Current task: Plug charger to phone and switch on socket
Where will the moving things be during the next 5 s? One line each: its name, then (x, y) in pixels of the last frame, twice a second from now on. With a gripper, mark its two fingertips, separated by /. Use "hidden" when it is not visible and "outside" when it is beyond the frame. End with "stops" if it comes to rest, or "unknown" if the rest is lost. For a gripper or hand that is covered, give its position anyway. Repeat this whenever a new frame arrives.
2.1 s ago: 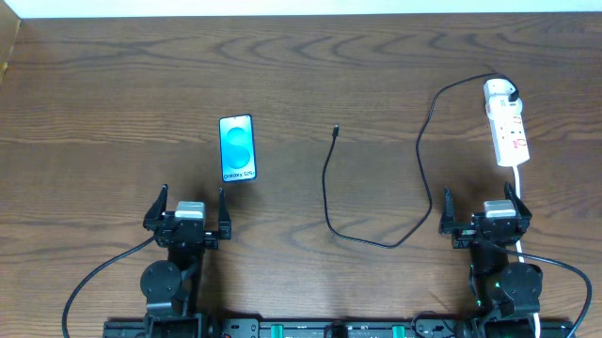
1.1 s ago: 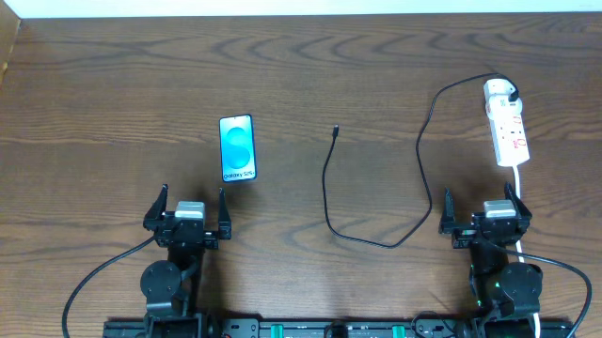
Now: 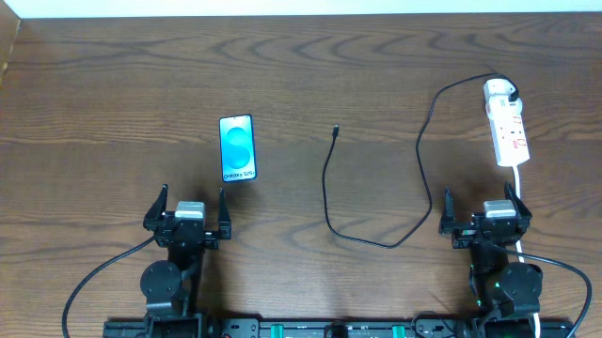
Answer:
robot's left gripper: (169, 183)/(223, 191) (169, 183)/(223, 191) (174, 185)/(226, 193) (177, 157)/(229, 170) (185, 131)/(234, 146) (184, 106)/(233, 119) (190, 84)/(237, 96) (192, 76)/(237, 84) (192, 75)/(237, 83) (202, 87)/(246, 90) (211, 111)/(252, 110)

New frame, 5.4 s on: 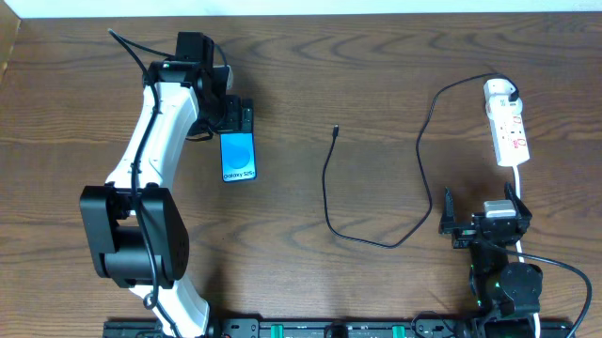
robot's left gripper: (212, 116)/(253, 115) (213, 116)/(253, 115) (213, 116)/(253, 115) (216, 129)/(255, 127) (218, 131)/(256, 129) (219, 136)/(256, 133) (218, 136)/(255, 132) (219, 143)/(256, 140) (220, 144)/(257, 140) (222, 146)/(259, 141) (237, 149)/(270, 145)

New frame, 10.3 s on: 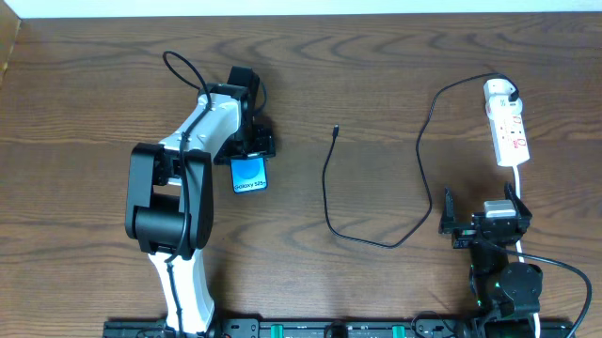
smartphone with blue screen: (247, 159) (247, 159) (248, 159) (248, 159) (249, 160) (254, 161) (264, 161) (274, 160) (279, 156) (287, 153) (294, 148)
robot's left gripper: (237, 160)/(270, 154) (237, 159)/(270, 154) (240, 158)/(268, 153) (240, 159)/(268, 154) (239, 162)/(267, 156) (245, 158)/(273, 152) (258, 159)/(284, 151) (268, 158)/(293, 149) (270, 153)/(291, 140) (281, 152)/(298, 135) (288, 150)/(300, 125)

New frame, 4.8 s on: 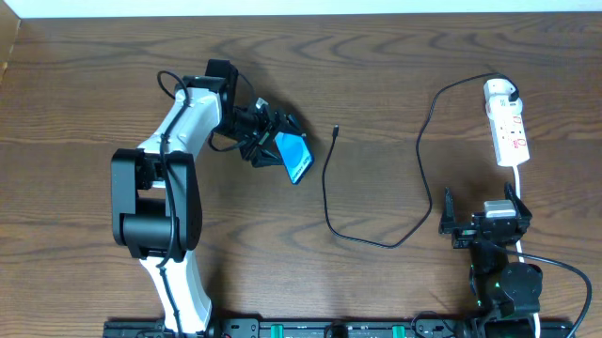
smartphone with blue screen: (291, 151) (297, 145) (304, 140) (306, 137) stops
robot's left gripper: (286, 152)/(301, 130) (293, 149)/(302, 121) (299, 145)/(304, 115) stops
robot's right gripper: (454, 191)/(510, 187) (454, 191)/(510, 187) (454, 191)/(510, 187) (454, 191)/(510, 187) (454, 191)/(510, 187) (454, 191)/(510, 187) (454, 191)/(510, 187) (453, 190)/(510, 185) (439, 196)/(493, 184) (434, 189)/(486, 175) (424, 168)/(472, 150)

